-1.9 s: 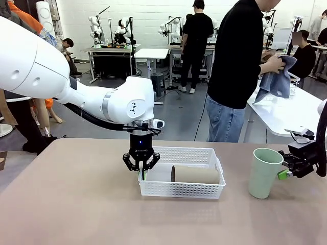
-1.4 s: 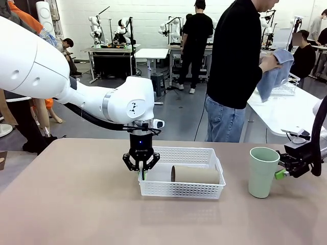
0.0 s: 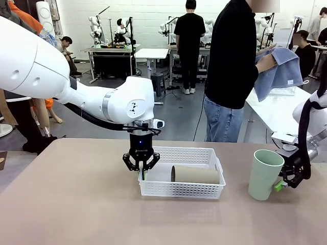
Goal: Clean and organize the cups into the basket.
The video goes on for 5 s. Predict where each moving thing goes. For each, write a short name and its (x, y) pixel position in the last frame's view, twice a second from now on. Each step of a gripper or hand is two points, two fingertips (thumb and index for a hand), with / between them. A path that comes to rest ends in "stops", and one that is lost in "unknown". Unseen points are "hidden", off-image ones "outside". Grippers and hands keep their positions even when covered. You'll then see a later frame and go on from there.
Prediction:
green cup: (265, 175) (264, 172) (262, 164) (250, 115) (229, 113) (214, 129) (205, 140) (199, 142) (198, 145) (197, 149) (194, 151)
blue cloth: (278, 71) (274, 72) (273, 75) (275, 75) (276, 75) (279, 78) (273, 78) (272, 80) (272, 79) (270, 82) (272, 83)
hand on the right: (273, 54)/(277, 61) (279, 52)/(281, 58) (281, 55)/(285, 60) (285, 55)/(287, 60) (287, 54)/(289, 58) outside outside outside outside outside outside
robot's right gripper: (254, 178)/(275, 190) (253, 182)/(263, 187) (251, 175)/(268, 185) (243, 121)/(250, 126) (228, 120)/(229, 124) (219, 134)/(216, 140) (211, 146)/(213, 152) (204, 146)/(207, 152) (204, 150)/(208, 155) (201, 154)/(207, 158) (197, 155)/(202, 161)

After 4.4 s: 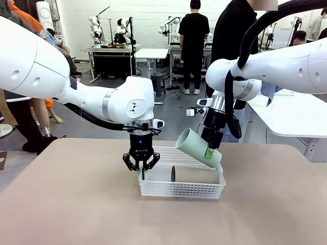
green cup: (198, 148) (194, 151) (192, 150) (189, 159) (189, 159) (189, 161) stops
brown cup: hidden hidden hidden hidden hidden hidden (270, 64) (270, 65) (269, 88) (269, 150) (266, 168)
blue cloth: (270, 82) (272, 83) (272, 83) (270, 83) (270, 85) (274, 82) (273, 84) (269, 87) (275, 85) (272, 88) (273, 88)
hand on the right: outside outside outside outside outside outside (284, 56)/(287, 61) (287, 54)/(291, 63) (277, 79)/(282, 86) (275, 128)/(270, 139) (271, 138)/(264, 153)
hand on the left: outside outside outside outside outside outside outside outside (271, 64)/(276, 67) (276, 69)/(276, 74) (276, 68)/(276, 74)
robot's right gripper: (202, 153)/(207, 158) (198, 155)/(203, 160) (197, 153)/(200, 160) (197, 153)/(201, 161) (202, 151)/(205, 158) (244, 133)/(254, 144) (326, 125)/outside outside (324, 134)/outside stops

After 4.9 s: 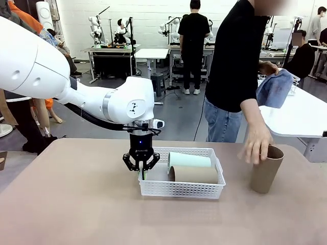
blue cloth: (274, 89) (268, 85) (262, 81) (256, 77) (265, 82) (274, 88) (272, 87) (273, 82) (291, 81) (298, 91) (288, 107)
hand on the right: (271, 144)/(264, 159) (270, 115)/(267, 127) (270, 86)/(270, 94) (269, 57)/(273, 62) (277, 56)/(282, 62) (286, 56)/(292, 62) (293, 60)/(297, 65) (302, 57)/(303, 62) (312, 60)/(313, 65) (308, 81)/(308, 86) (302, 105)/(303, 110)
hand on the left: (277, 69)/(276, 75) (271, 65)/(272, 69) (265, 60)/(268, 63) (259, 55)/(263, 58) (267, 56)/(272, 56) (275, 56)/(280, 55) (280, 58)/(285, 54) (277, 58)/(282, 53) (280, 59)/(285, 55) (279, 72)/(283, 69) (269, 86)/(272, 85)
robot's right gripper: (324, 135)/outside (324, 135)/outside (324, 135)/outside (311, 157)/outside (297, 168)/(311, 184) (297, 169)/(312, 185) (280, 168)/(293, 184) (274, 168)/(286, 184) (266, 168)/(277, 183) (261, 168)/(272, 183) (256, 170)/(268, 185)

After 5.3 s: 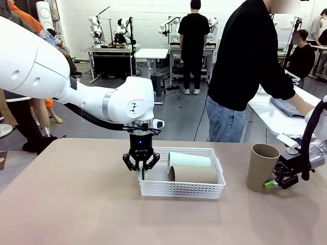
brown cup: (262, 167) (261, 168) (261, 168) (263, 159) (269, 129) (263, 116) (241, 128) (218, 140) (206, 148) (198, 152) (196, 153)
hand on the right: (315, 109)/(318, 114) (313, 106)/(317, 111) (303, 103)/(307, 108) (285, 101)/(290, 108) (292, 102)/(296, 109) (290, 106)/(292, 112) (273, 112)/(273, 118) (256, 118)/(254, 124) (249, 121)/(246, 128) (247, 126)/(245, 132) (251, 130)/(246, 136)
robot's right gripper: (253, 172)/(265, 186) (247, 173)/(261, 187) (250, 181)/(253, 184) (249, 161)/(259, 172) (259, 121)/(264, 132) (258, 123)/(263, 133) (238, 129)/(240, 140) (217, 144)/(218, 153) (213, 158)/(215, 167) (206, 160)/(208, 169) (203, 158)/(207, 167)

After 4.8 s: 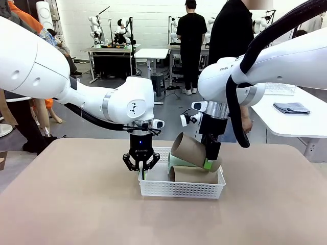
brown cup: (196, 153) (197, 153) (197, 156) (194, 159) (187, 157) (193, 158) stops
hand on the right: (250, 127)/(245, 133) (252, 134)/(247, 139) (245, 133)/(249, 137) (245, 134)/(249, 137) (244, 134)/(248, 138) (241, 133)/(246, 137) (241, 133)/(246, 136) (242, 133)/(247, 136) stops
robot's right gripper: (203, 159)/(206, 168) (203, 158)/(208, 167) (203, 160)/(209, 170) (202, 157)/(208, 168) (200, 148)/(207, 158) (285, 114)/(307, 128) (326, 140)/outside (326, 139)/outside (326, 138)/outside (326, 138)/outside outside

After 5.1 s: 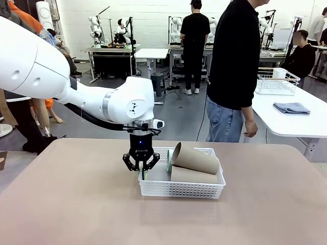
brown cup: (194, 178) (194, 178) (194, 178) (156, 174) (118, 169) (87, 165) (85, 164) (83, 165) (78, 166) (74, 166) (71, 166)
brown cup: (195, 159) (195, 159) (195, 159) (158, 155) (121, 150) (92, 147) (90, 145) (88, 146) (84, 146) (80, 147) (77, 147)
white plastic basket: (181, 173) (181, 173) (181, 173) (143, 169) (105, 165) (74, 161) (72, 160) (70, 161) (67, 161) (64, 162) (61, 162)
robot's left gripper: (143, 179)/(141, 179) (143, 179)/(141, 179) (143, 179)/(141, 179) (122, 168)/(121, 168) (64, 165)/(62, 165) (36, 166)/(34, 166) (36, 166)/(34, 166) (34, 164)/(32, 163) (27, 159)/(25, 158) (33, 164)/(11, 159) (31, 162)/(11, 158)

